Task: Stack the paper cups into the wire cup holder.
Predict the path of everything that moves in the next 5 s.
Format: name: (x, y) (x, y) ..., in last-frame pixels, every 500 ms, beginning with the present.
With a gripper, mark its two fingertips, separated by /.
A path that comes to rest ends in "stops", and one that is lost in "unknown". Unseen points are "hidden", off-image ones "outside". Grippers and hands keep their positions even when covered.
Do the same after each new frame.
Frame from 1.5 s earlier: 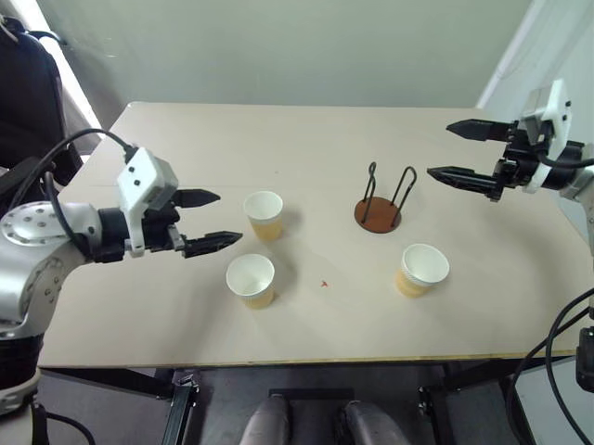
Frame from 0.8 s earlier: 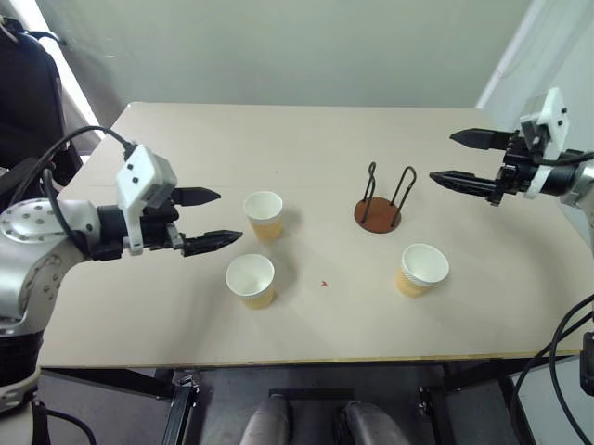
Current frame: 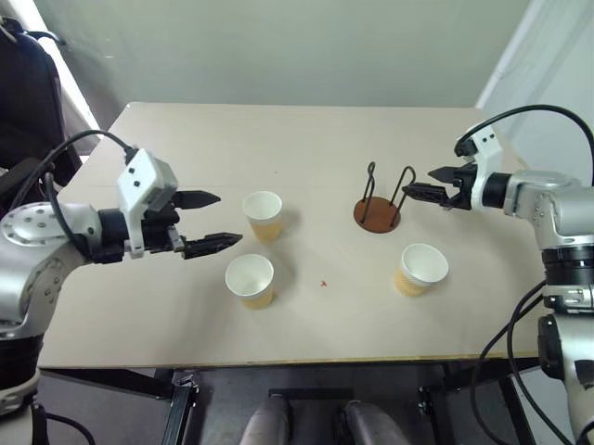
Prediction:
wire cup holder with round wooden base: (381, 201) (379, 200) (376, 198) (359, 216) (322, 255) (325, 263) (327, 270) (324, 272) (332, 273) (326, 273) (321, 273)
left gripper: (221, 199)/(243, 236) (219, 200)/(242, 237) (217, 200)/(240, 237) (217, 200)/(240, 237) (217, 198)/(241, 235) (217, 201)/(241, 238) (216, 203)/(241, 240) (217, 201)/(241, 239) (248, 196)/(257, 244) (245, 220)/(251, 271) (240, 239)/(246, 291)
right gripper: (428, 173)/(402, 188) (415, 177)/(398, 187) (402, 181)/(395, 186) (378, 195)/(376, 198) (338, 222)/(338, 228) (335, 231)/(336, 236) (331, 235)/(334, 246) (332, 222)/(341, 259) (444, 175)/(446, 223) (421, 218)/(427, 265) (402, 259)/(411, 302)

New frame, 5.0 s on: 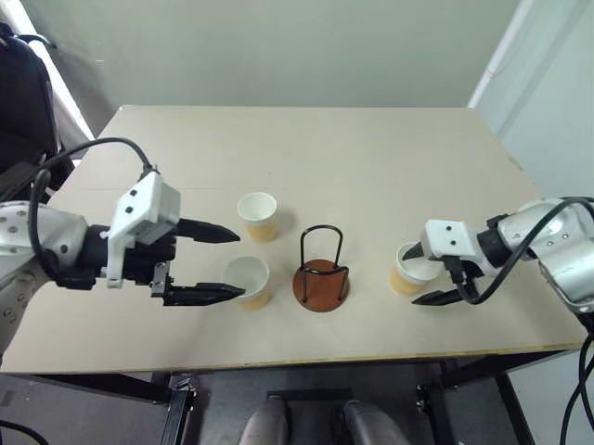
yellow and white paper cup: (415, 269) (384, 227) (354, 185) (336, 211) (328, 241) (321, 264) (321, 264) (321, 264) (326, 264) (332, 265) (333, 265)
yellow and white paper cup: (246, 283) (246, 283) (246, 283) (246, 283) (246, 283) (246, 282) (246, 280) (247, 278) (268, 228) (326, 187) (334, 221)
left gripper: (240, 239)/(246, 291) (237, 240)/(244, 291) (234, 241)/(242, 291) (230, 245)/(238, 294) (228, 245)/(237, 294) (231, 251)/(238, 295) (237, 266)/(243, 295) (243, 282)/(247, 294) (260, 234)/(266, 244) (314, 189)/(319, 206) (325, 225)/(327, 239)
right gripper: (402, 259)/(411, 302) (388, 220)/(386, 256) (373, 182)/(360, 210) (353, 209)/(344, 230) (339, 223)/(344, 252) (351, 204)/(370, 260) (399, 190)/(412, 246) (447, 176)/(455, 231) (458, 167)/(463, 222) (459, 174)/(462, 229) (467, 178)/(464, 234)

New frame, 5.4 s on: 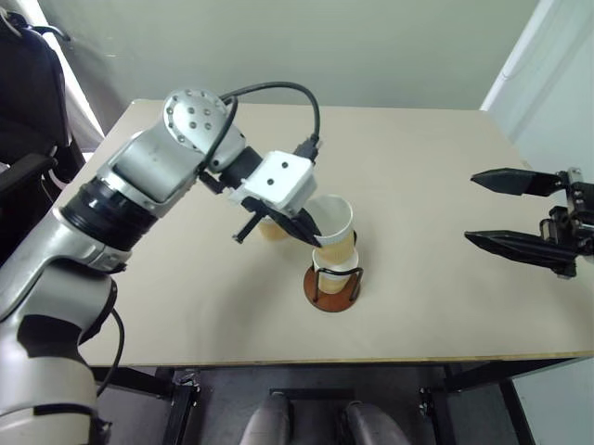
yellow and white paper cup: (330, 229) (334, 245) (337, 255) (343, 258) stops
yellow and white paper cup: (272, 215) (272, 215) (270, 215) (276, 214) (280, 209) (285, 203) (315, 210) (347, 221) (345, 231) (347, 246) (346, 249)
left gripper: (321, 235)/(322, 248) (330, 244)/(321, 258) (344, 210)/(320, 251) (297, 194)/(285, 233) (283, 198)/(281, 226) (282, 201)/(286, 215) (309, 214)/(311, 225) (339, 227)/(338, 240) (338, 236)/(335, 249) (360, 220)/(332, 256) (267, 225)/(256, 261)
right gripper: (470, 179)/(464, 234) (470, 181)/(463, 235) (471, 181)/(464, 234) (471, 181)/(463, 231) (471, 182)/(461, 232) (469, 183)/(459, 235) (473, 187)/(461, 239) (477, 190)/(463, 243) (476, 192)/(461, 245) (477, 193)/(463, 247) (482, 205)/(474, 252)

